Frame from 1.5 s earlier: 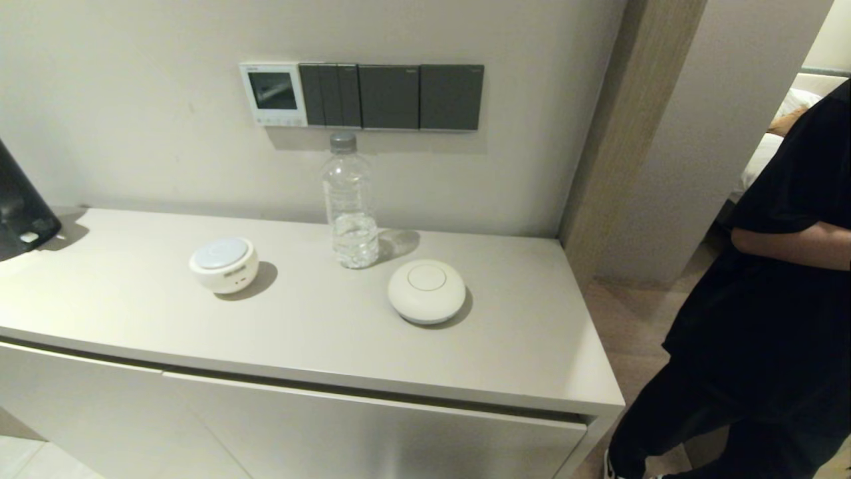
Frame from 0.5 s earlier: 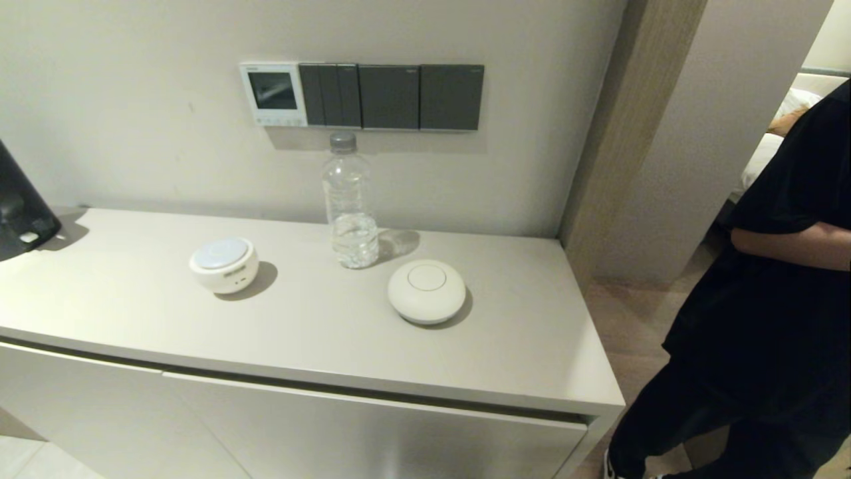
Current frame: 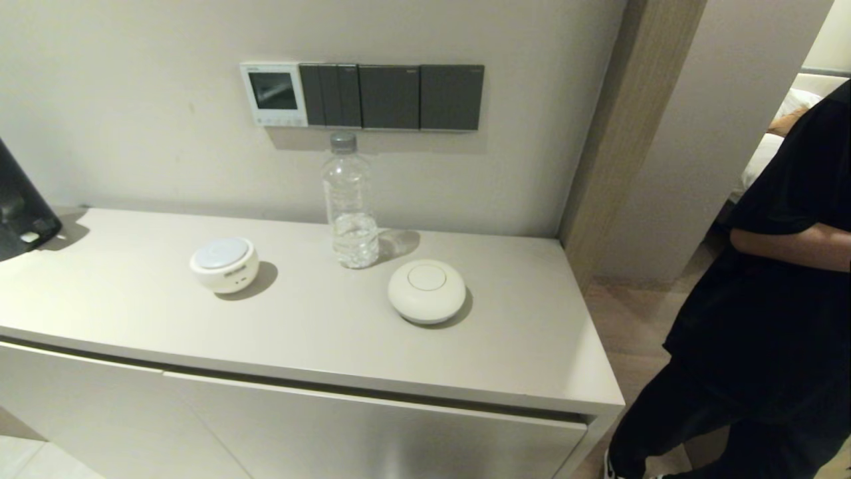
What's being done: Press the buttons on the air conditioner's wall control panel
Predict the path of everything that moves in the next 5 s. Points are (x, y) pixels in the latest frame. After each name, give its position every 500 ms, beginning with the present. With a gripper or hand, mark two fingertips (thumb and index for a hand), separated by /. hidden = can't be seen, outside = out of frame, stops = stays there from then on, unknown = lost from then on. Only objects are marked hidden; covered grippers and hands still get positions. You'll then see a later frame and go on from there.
robot's left gripper: outside outside (126, 112)/(128, 112) (250, 96)/(251, 96) (287, 110)/(288, 110) (296, 122)/(297, 121) (288, 119)/(289, 119) (283, 114)/(284, 114) (293, 116)/(294, 116) stops

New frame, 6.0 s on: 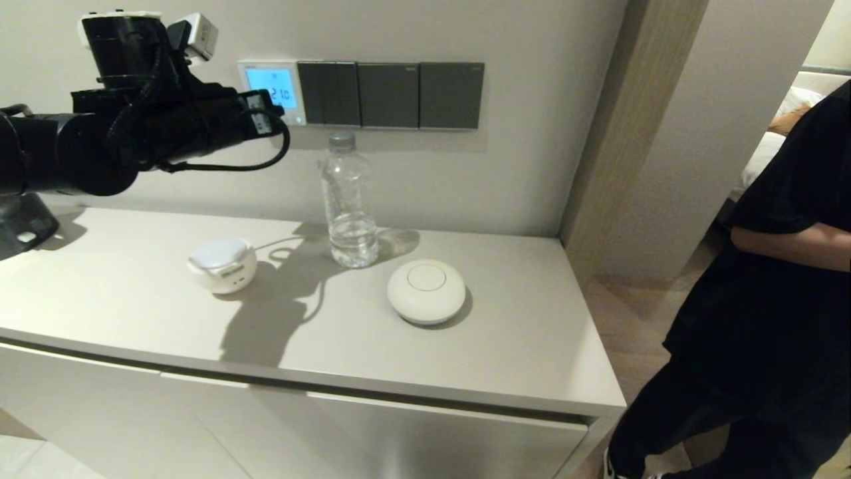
human hand on the left: outside outside (787, 391)/(763, 427) (803, 404)/(777, 427) (822, 420)/(793, 426) (837, 435)/(807, 426) (848, 435)/(830, 440) outside outside outside outside
robot's left gripper: (273, 102)/(274, 102) (274, 102)/(275, 102) (279, 111)/(280, 111) (284, 117)/(285, 116) (281, 114)/(282, 114) (279, 114)/(280, 114) (281, 117)/(282, 117) (278, 116)/(279, 116) (274, 111)/(276, 111) (277, 114)/(278, 114) (279, 117)/(280, 116)

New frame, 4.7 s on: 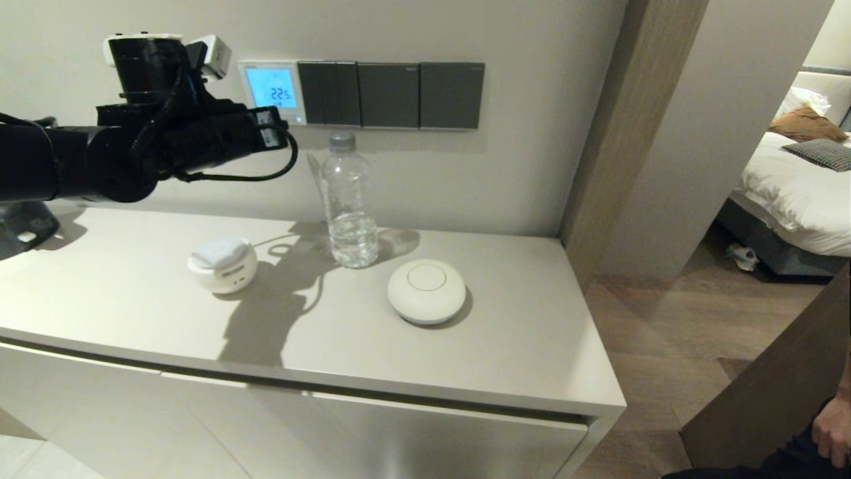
human hand on the left: outside outside outside (838, 428)/(814, 439) outside outside outside outside outside (719, 185)/(726, 190) (669, 192)/(666, 197)
human hand on the right: outside outside outside outside outside (706, 281)/(697, 291) (723, 250)/(713, 261) outside (789, 205)/(780, 213) outside outside
robot's left gripper: (278, 115)/(279, 115) (280, 117)/(281, 117) (280, 117)/(281, 117) (278, 118)/(279, 118) (257, 102)/(258, 102) (208, 140)/(210, 140) (92, 199)/(94, 199) outside outside outside outside

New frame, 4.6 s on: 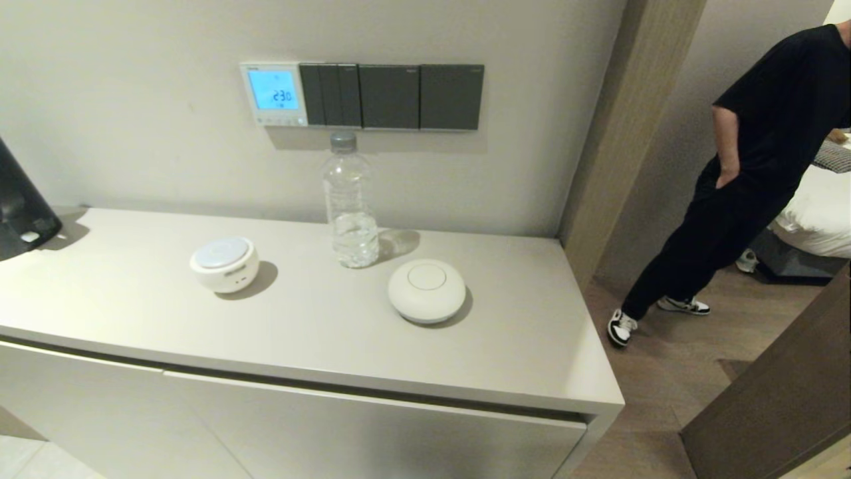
human hand on the left: (719, 185)/(726, 190) (657, 194)/(651, 199) (642, 239)/(632, 247) (630, 286)/(617, 297) (671, 354)/(656, 360) outside outside outside outside outside outside

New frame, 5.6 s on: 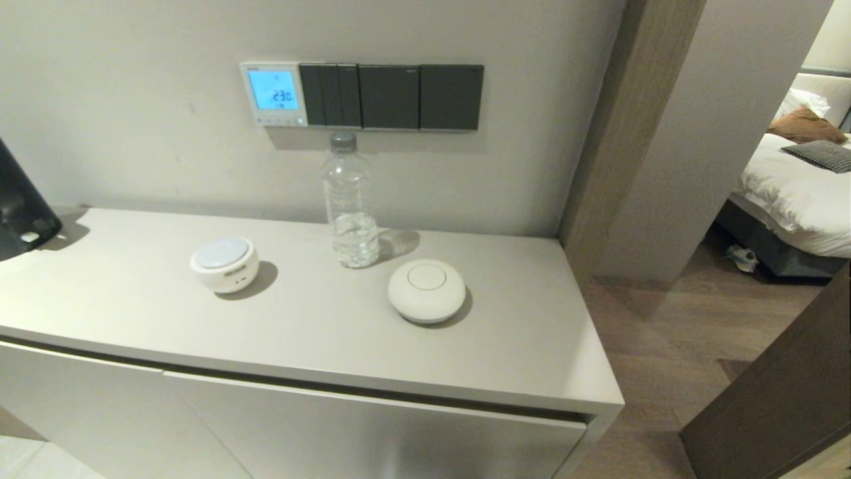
human hand on the left: outside outside outside outside outside outside (664, 226)/(660, 234) outside (727, 194)/(734, 209) outside outside
human hand on the right: outside outside outside outside (750, 212)/(727, 228) outside outside (827, 192)/(834, 198) outside outside outside
robot's left gripper: outside outside outside (47, 165)/(49, 165) (196, 74)/(197, 73) (268, 69)/(270, 69) (290, 94)/(291, 94) (290, 101)/(291, 101) (289, 109)/(290, 109) (295, 117)/(296, 117) (287, 112)/(288, 112)

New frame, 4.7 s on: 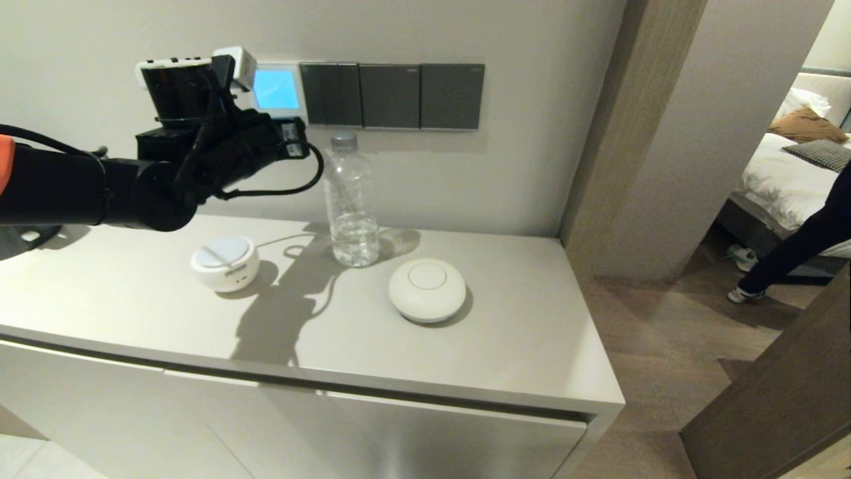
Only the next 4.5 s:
robot's left gripper: (294, 118)/(295, 118) (278, 97)/(279, 97) (244, 46)/(246, 46) (178, 1)/(179, 0) outside (44, 23)/(46, 23) (19, 172)/(21, 172) outside outside outside

